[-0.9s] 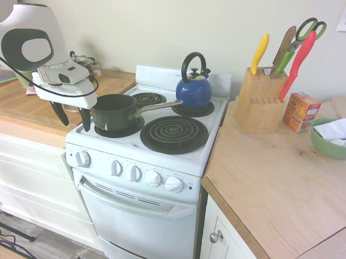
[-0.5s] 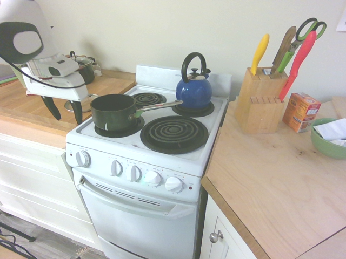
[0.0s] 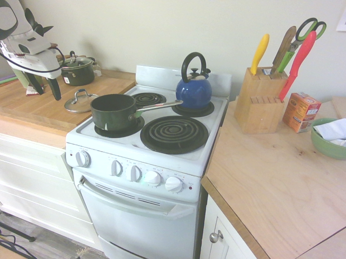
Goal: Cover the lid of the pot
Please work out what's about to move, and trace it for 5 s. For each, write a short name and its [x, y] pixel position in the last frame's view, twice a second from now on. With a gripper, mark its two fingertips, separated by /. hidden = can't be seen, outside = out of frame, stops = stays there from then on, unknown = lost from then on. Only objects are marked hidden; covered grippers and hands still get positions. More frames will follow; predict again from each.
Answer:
glass pot lid with metal handle: [83, 102] [83, 102] [83, 102] [83, 102] [83, 102] [83, 102] [83, 97] [82, 86] [90, 75] [102, 78] [109, 88]
gripper: [57, 99]/[41, 94] [69, 92]/[60, 86] [86, 95]/[79, 89] [85, 98]/[78, 92] [84, 99]/[78, 94] [84, 98]/[80, 96] [84, 97]/[84, 97] [82, 85]/[82, 85] [89, 64]/[89, 64] [95, 66]/[95, 66] [109, 81]/[109, 81]

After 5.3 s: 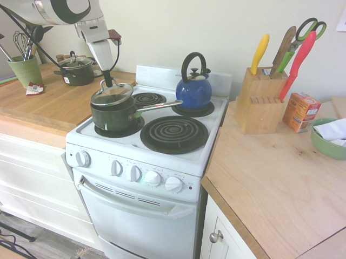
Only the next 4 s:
glass pot lid with metal handle: [112, 93] [115, 98] [111, 96] [107, 97] [108, 94] [113, 94] [116, 96] [114, 97] [112, 101]
gripper: [111, 85]/[111, 85] [114, 90]/[114, 90] [107, 84]/[107, 84] [105, 92]/[105, 92] [106, 83]/[106, 83] [114, 87]/[114, 87] [116, 88]/[116, 88] [110, 87]/[110, 87] [109, 96]/[109, 96]

